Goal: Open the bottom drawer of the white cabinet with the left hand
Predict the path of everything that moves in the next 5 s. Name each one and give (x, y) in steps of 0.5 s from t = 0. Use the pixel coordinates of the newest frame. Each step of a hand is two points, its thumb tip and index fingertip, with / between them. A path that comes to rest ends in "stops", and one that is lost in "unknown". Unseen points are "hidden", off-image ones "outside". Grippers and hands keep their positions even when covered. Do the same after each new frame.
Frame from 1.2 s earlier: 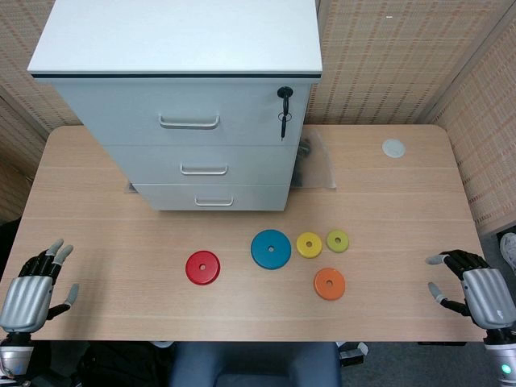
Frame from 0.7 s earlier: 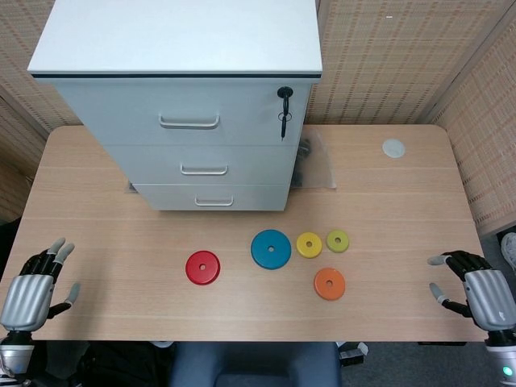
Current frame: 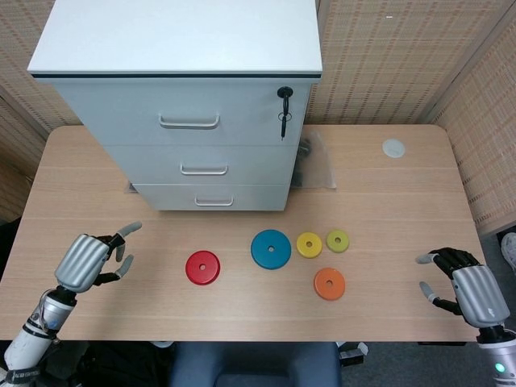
white cabinet drawer with handle: (213, 198) (213, 198) (213, 198) (213, 198) (213, 198) (212, 202) (212, 209) (211, 215) (211, 220) stops
left robot hand: (131, 256)/(141, 224) (170, 238)/(191, 216) (187, 227)/(207, 205) (192, 223)/(210, 201) (195, 223)/(213, 203) (196, 229)/(214, 212) (192, 243)/(211, 226) (190, 255)/(210, 239) (189, 267)/(210, 253) (187, 280)/(211, 267) (168, 280)/(190, 264)

